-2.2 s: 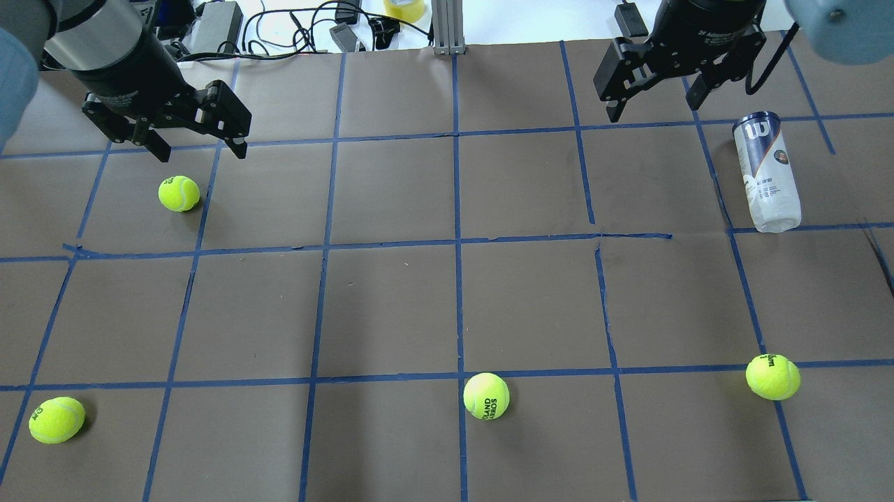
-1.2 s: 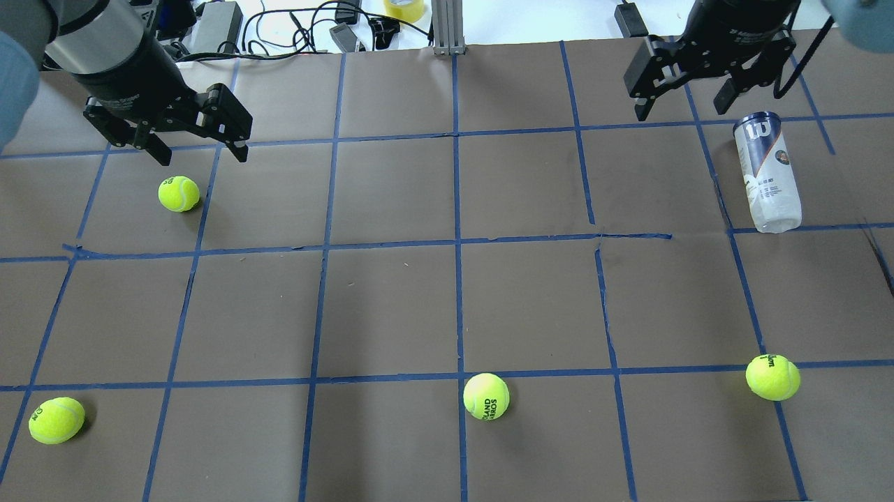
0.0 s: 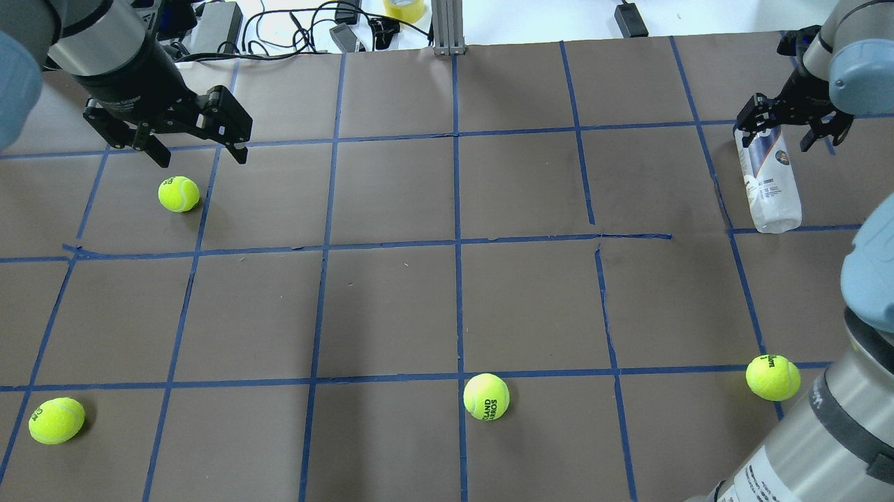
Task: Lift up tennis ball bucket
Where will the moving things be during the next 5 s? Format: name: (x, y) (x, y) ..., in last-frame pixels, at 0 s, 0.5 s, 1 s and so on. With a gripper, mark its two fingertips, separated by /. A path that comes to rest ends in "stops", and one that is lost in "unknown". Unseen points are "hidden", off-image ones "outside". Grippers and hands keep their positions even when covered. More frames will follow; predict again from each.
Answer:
white and navy tennis ball can: (767, 172) (767, 172) (767, 172) (767, 172) (768, 170) (746, 146) (659, 140) (570, 150) (495, 177) (430, 214) (399, 237)
robot's left gripper: (171, 162)/(242, 158) (171, 162)/(241, 158) (168, 160)/(238, 157) (166, 160)/(237, 156) (165, 158)/(235, 155) (163, 157)/(233, 154) (147, 156)/(218, 150) (121, 152)/(192, 148) (75, 153)/(147, 143) (47, 157)/(119, 143) (47, 158)/(119, 144)
robot's right gripper: (747, 147)/(801, 150) (739, 163)/(790, 165) (740, 172)/(790, 174) (740, 176)/(787, 177) (742, 174)/(783, 174) (723, 152)/(764, 148) (642, 141)/(678, 125) (551, 168)/(576, 142) (484, 202)/(498, 169) (421, 236)/(423, 200) (395, 262)/(394, 226)

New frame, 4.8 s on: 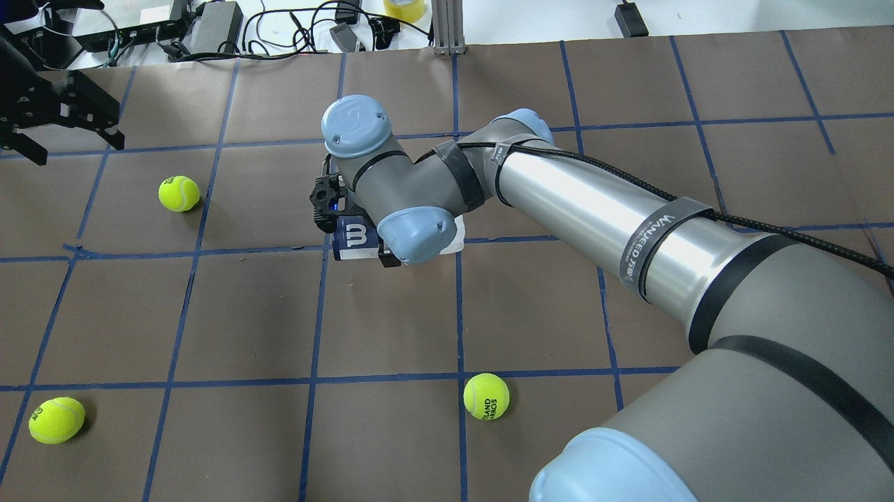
white and navy tennis ball can: (398, 236) (399, 238) (402, 240) (398, 243) (398, 241) (398, 252) (400, 266) stops
robot's left gripper: (48, 158)/(120, 144) (48, 159)/(120, 145) (48, 160)/(120, 146) (50, 161)/(122, 147) (50, 162)/(122, 148) (55, 162)/(125, 148) (82, 166)/(148, 149) (155, 190)/(209, 170) (229, 196)/(269, 168) (285, 223)/(318, 195) (318, 252)/(350, 228)
robot's right gripper: (398, 257)/(397, 222) (398, 261)/(396, 226) (401, 263)/(401, 227) (403, 262)/(403, 218) (416, 227)/(421, 183) (478, 177)/(492, 133) (553, 155)/(576, 113) (598, 145)/(633, 106) (618, 122)/(682, 99) (631, 115)/(712, 111) (632, 131)/(713, 129)

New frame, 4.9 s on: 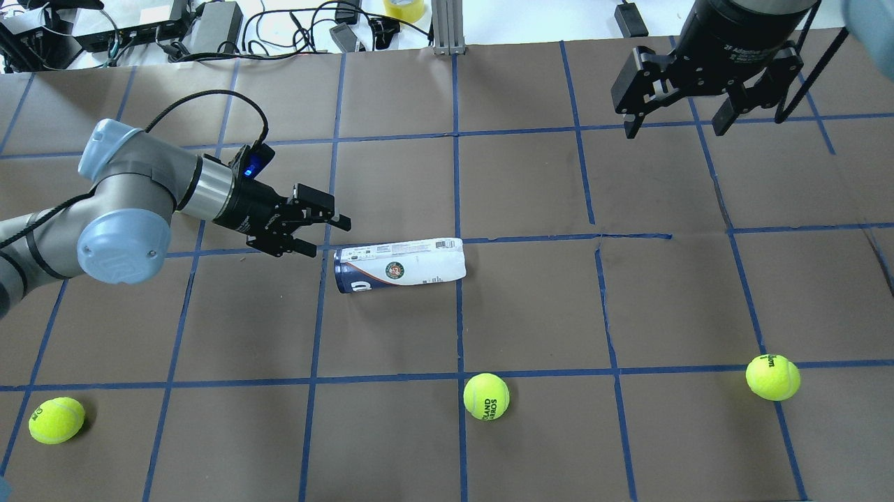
white and navy tennis ball can: (400, 265) (400, 265) (400, 265) (403, 262) (406, 258) (369, 217) (328, 166) (326, 149) (340, 146) (355, 145) (371, 149)
robot's left gripper: (316, 250)/(348, 225) (329, 265)/(359, 243) (337, 272)/(367, 250) (346, 273)/(372, 252) (356, 253)/(361, 249) (334, 186)/(337, 183) (305, 114)/(306, 114) (312, 97)/(313, 97) (344, 104)/(345, 104) (367, 113)/(367, 113) (369, 119)/(380, 118)

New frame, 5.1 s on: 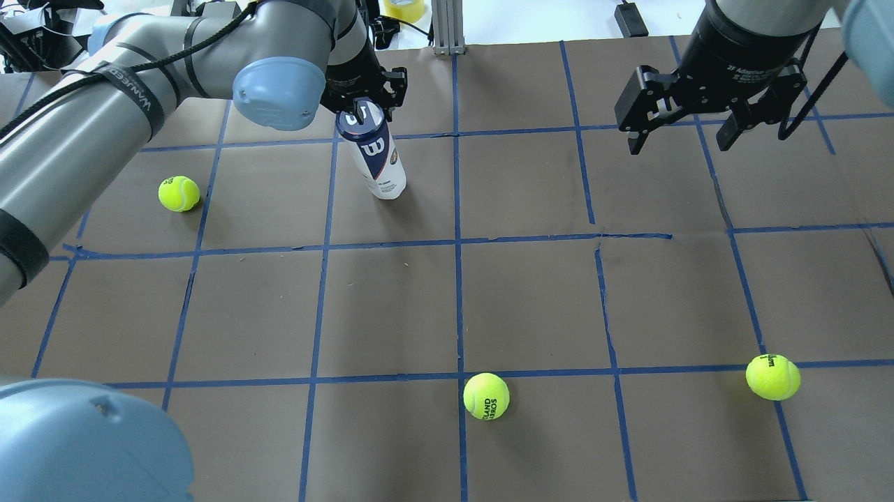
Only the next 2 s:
robot's left gripper: (365, 120)/(384, 118) (339, 99)/(395, 91) (284, 83)/(346, 74) (217, 106)/(285, 98) (174, 130)/(244, 122)

